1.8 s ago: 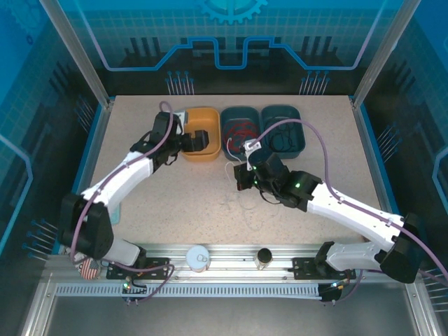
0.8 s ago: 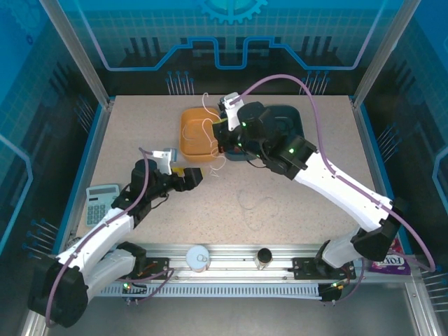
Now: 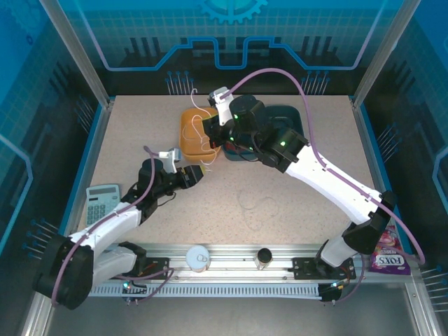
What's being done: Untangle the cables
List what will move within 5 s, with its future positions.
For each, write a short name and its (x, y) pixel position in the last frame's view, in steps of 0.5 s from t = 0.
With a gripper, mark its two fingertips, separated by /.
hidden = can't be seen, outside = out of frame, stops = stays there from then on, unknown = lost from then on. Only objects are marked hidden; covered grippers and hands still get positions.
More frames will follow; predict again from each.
white cable: (202, 130) (202, 128) (201, 127) (203, 126) (214, 125) (218, 120) (209, 115) (199, 110) (195, 110) (198, 120) (199, 129)
robot's left gripper: (197, 171)/(204, 169) (198, 172)/(206, 170) (203, 168)/(207, 166) (198, 181)/(199, 180) (185, 181)/(187, 180) (176, 181)/(177, 181) (172, 174)/(174, 173) (183, 148)/(183, 147) (189, 139)/(195, 135) (177, 140)/(189, 127) (176, 133)/(189, 122)
robot's right gripper: (205, 122)/(205, 122) (204, 118)/(205, 118) (203, 118)/(204, 118) (211, 108)/(211, 107) (241, 96)/(242, 96) (268, 94)/(268, 93) (251, 92)/(252, 92) (206, 93)/(206, 93) (203, 101)/(203, 101) (206, 103)/(206, 103) (210, 115)/(211, 115)

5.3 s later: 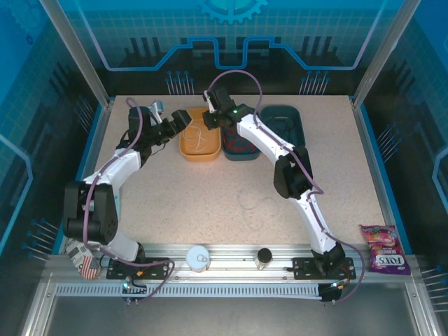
white cable: (257, 209) (257, 209) (257, 209) (257, 209) (257, 209) (257, 209) (257, 209) (257, 209) (257, 209) (239, 195) (221, 177)
robot's left gripper: (177, 128)/(190, 117) (181, 130)/(192, 120) (184, 132)/(195, 121) (183, 133)/(193, 121) (187, 132)/(198, 120) (174, 127)/(187, 113) (153, 158)/(172, 147) (152, 183)/(171, 171) (158, 191)/(177, 180) stops
robot's right gripper: (207, 120)/(211, 119) (210, 130)/(216, 128) (197, 126)/(206, 124) (195, 126)/(203, 124) (197, 136)/(206, 135) (213, 140)/(223, 139) (264, 179)/(279, 178) (280, 203)/(293, 203) (254, 202)/(266, 201) (241, 196)/(241, 196) (215, 157)/(215, 157)

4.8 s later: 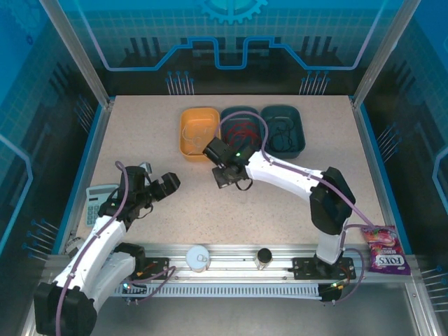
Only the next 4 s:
white cable: (228, 188) (211, 160) (197, 138) (194, 138) stops
robot's left gripper: (157, 192)/(176, 180) (154, 193)/(172, 180) (155, 193)/(173, 180) (153, 193)/(171, 180) (143, 189)/(164, 177) (133, 179)/(157, 171) (133, 172)/(158, 169) (143, 162)/(166, 162) (148, 153)/(170, 154)
robot's right gripper: (227, 177)/(227, 177) (203, 127)/(203, 127) (193, 108)/(193, 108) (193, 121)/(200, 118) (202, 120)/(218, 113) (260, 145)/(287, 140) (296, 160)/(324, 160) (296, 163)/(321, 162) (292, 162)/(317, 160)

